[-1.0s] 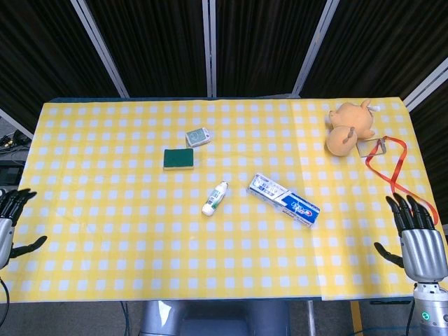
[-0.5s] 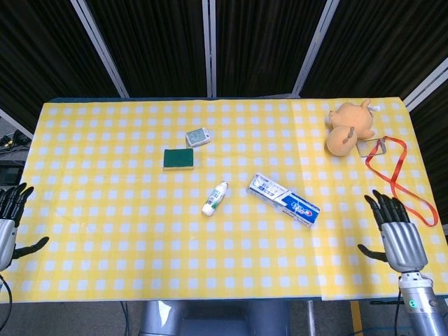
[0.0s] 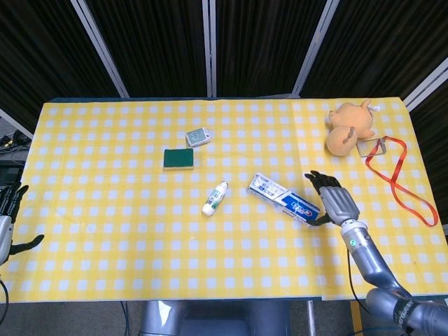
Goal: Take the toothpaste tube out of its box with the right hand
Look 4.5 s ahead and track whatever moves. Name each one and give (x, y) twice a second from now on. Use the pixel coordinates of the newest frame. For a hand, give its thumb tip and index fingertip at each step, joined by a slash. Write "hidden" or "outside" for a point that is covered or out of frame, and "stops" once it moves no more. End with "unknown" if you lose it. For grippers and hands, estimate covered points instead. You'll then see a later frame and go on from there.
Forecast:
blue and white toothpaste box: (283, 200) (284, 199) (286, 198) (294, 193) (311, 180) (311, 165) (313, 156) (339, 136) (318, 178) (295, 200)
blue and white toothpaste tube: hidden hidden hidden hidden hidden (290, 168) (286, 169) (272, 167) (283, 155) (285, 156)
right robot hand: (307, 221)/(305, 174) (281, 216)/(281, 176) (279, 209)/(281, 178) (290, 206)/(284, 176) (301, 191)/(289, 169) (316, 177)/(283, 160) (323, 168)/(284, 151) (346, 154)/(306, 134) (321, 190)/(296, 166) (308, 211)/(284, 175)

